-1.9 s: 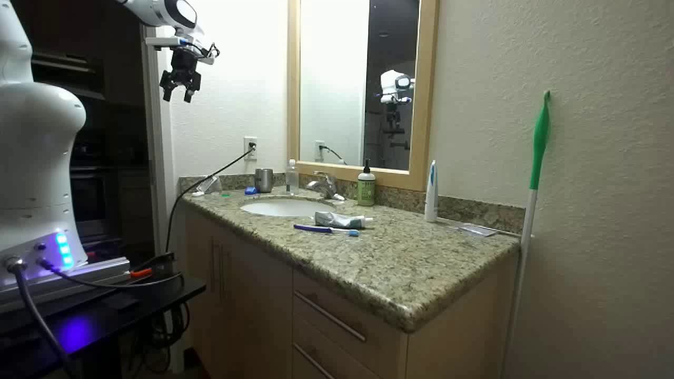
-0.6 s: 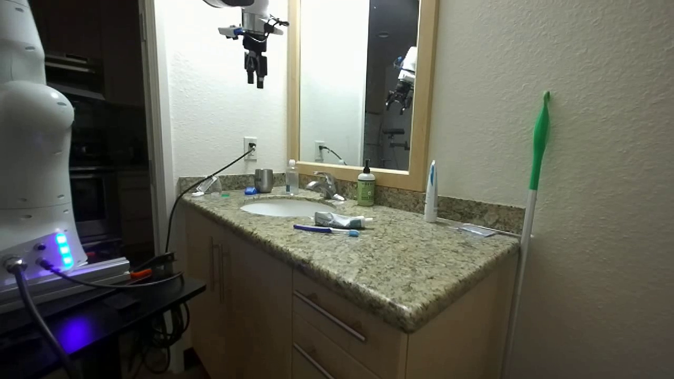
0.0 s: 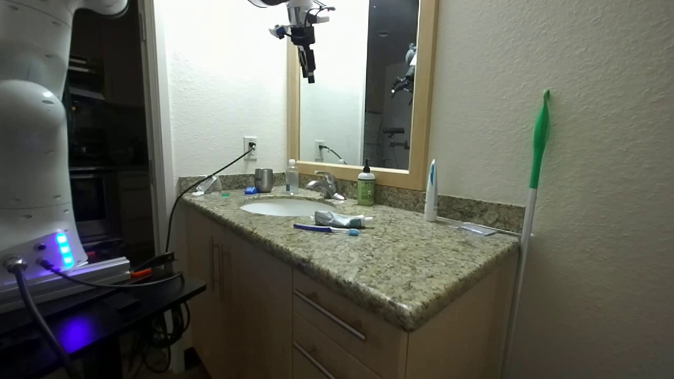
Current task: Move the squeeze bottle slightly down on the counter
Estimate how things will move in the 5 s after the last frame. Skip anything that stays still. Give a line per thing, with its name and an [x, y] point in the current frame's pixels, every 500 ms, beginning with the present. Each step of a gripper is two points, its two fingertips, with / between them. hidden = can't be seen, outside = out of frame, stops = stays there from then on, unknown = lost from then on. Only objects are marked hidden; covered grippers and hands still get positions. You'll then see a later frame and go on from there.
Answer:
gripper: [312, 83]/[307, 79] [342, 96]/[341, 91] [371, 100]/[376, 92] [378, 111]/[388, 100] [402, 119]/[418, 103] [412, 122]/[434, 104] [408, 143]/[432, 126] [407, 149]/[432, 134] [419, 165]/[439, 144] [418, 175]/[438, 155] [416, 179]/[436, 159]

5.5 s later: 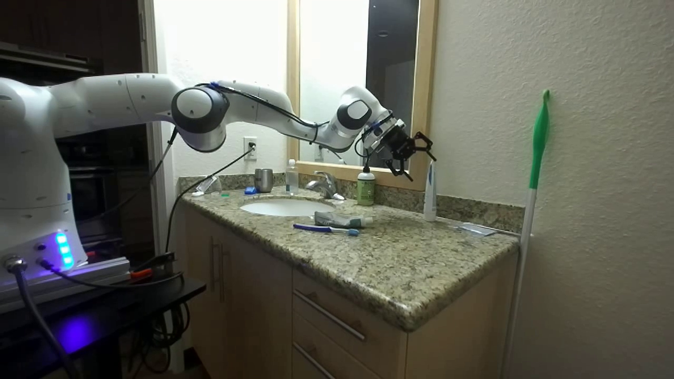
white squeeze tube with blue label: [431, 193] [430, 192] [425, 191] [407, 177] [389, 146] [374, 146] [346, 169] [329, 180] [337, 181] [357, 182] [361, 182]
gripper: [412, 180]/[433, 161] [419, 178]/[431, 168] [411, 184]/[414, 182] [396, 164]/[399, 163] [379, 128]/[382, 128] [364, 128]/[366, 127] [347, 151]/[348, 152] [327, 159]/[329, 160] [337, 161]/[338, 161] [358, 163]/[358, 163] [365, 162]/[365, 162]

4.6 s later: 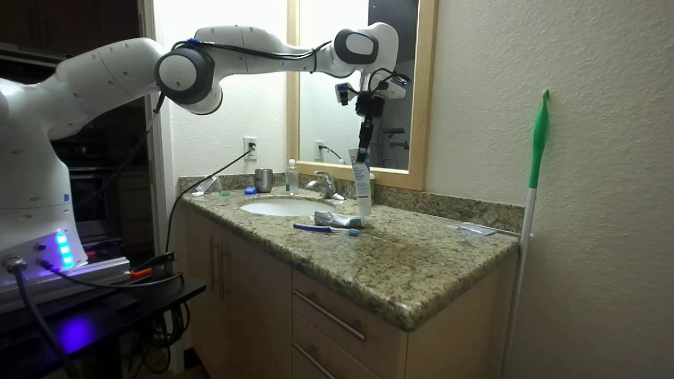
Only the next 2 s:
white squeeze tube with blue label: [361, 182] [361, 182] [348, 185] [344, 185] [340, 186]
gripper: [361, 163]/[361, 163] [363, 163]/[363, 163] [347, 168]/[347, 168] [345, 168]/[345, 168] [341, 169]/[341, 169]

